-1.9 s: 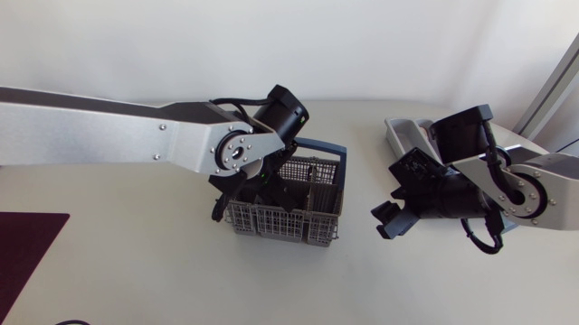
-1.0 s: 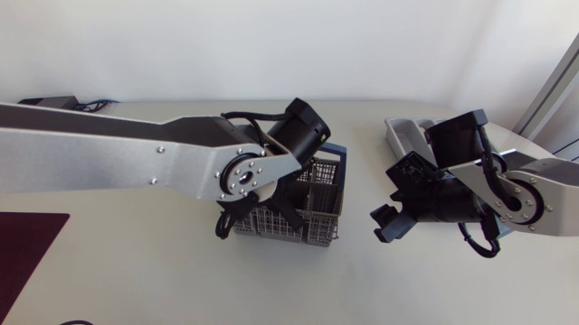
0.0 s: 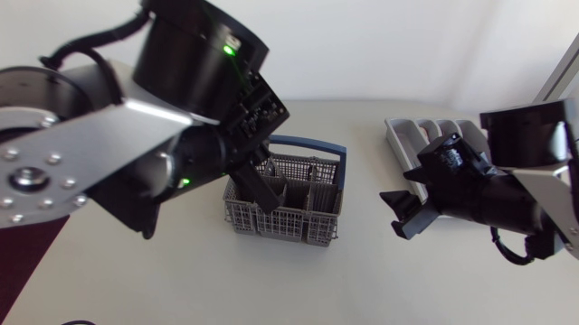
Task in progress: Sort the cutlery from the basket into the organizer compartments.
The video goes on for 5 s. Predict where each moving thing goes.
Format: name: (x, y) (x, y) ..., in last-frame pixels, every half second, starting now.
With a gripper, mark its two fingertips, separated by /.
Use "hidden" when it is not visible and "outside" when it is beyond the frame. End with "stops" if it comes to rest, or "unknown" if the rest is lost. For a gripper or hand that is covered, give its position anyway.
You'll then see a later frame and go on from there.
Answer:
small metal spoon: (271, 174) (298, 180) (324, 186) (346, 193) (343, 191) (338, 195) (357, 198) (407, 200) (458, 198) (492, 195) (494, 198)
robot's left gripper: (260, 146)/(260, 146) (285, 154)/(285, 154) (313, 167)/(313, 167) (317, 174)/(317, 174) (317, 171)/(317, 171) (315, 173)/(316, 174) (282, 117)/(318, 125) (197, 104)/(236, 114) (173, 125)/(211, 137) stops
robot's right gripper: (379, 198)/(404, 178) (393, 197)/(420, 166) (364, 205)/(390, 169) (334, 193)/(347, 175) (330, 188)/(335, 181) (331, 184)/(332, 184) (332, 202)/(332, 202) (400, 194)/(400, 194) (441, 202)/(441, 202) (481, 199)/(481, 199) (487, 200)/(487, 200)

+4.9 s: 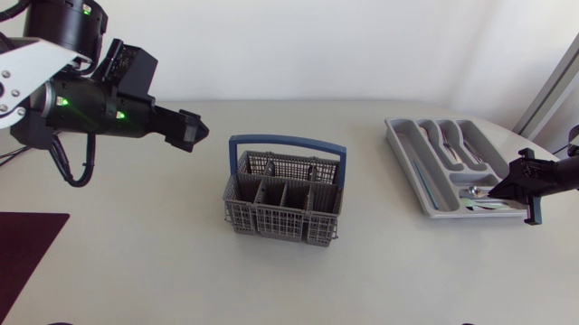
gray cutlery basket with blue handle: (284, 193) (284, 193) (284, 193) (284, 193) (282, 189) (279, 183) stops
robot's left gripper: (172, 126)/(211, 141) (171, 128)/(210, 144) (155, 145)/(193, 162) (177, 181)/(207, 200) (199, 197)/(225, 219) (200, 194)/(226, 216) (201, 190)/(227, 212) (178, 172)/(206, 191) (129, 145)/(166, 164) (105, 149)/(149, 173) (83, 160)/(133, 179)
robot's right gripper: (487, 198)/(487, 198) (488, 210)/(488, 194) (491, 195)/(496, 155) (373, 203)/(382, 162) (335, 210)/(348, 177) (330, 192)/(345, 162) (332, 191)/(347, 161) (345, 191)/(363, 160) (395, 170)/(424, 135) (440, 169)/(488, 142) (469, 181)/(528, 163)

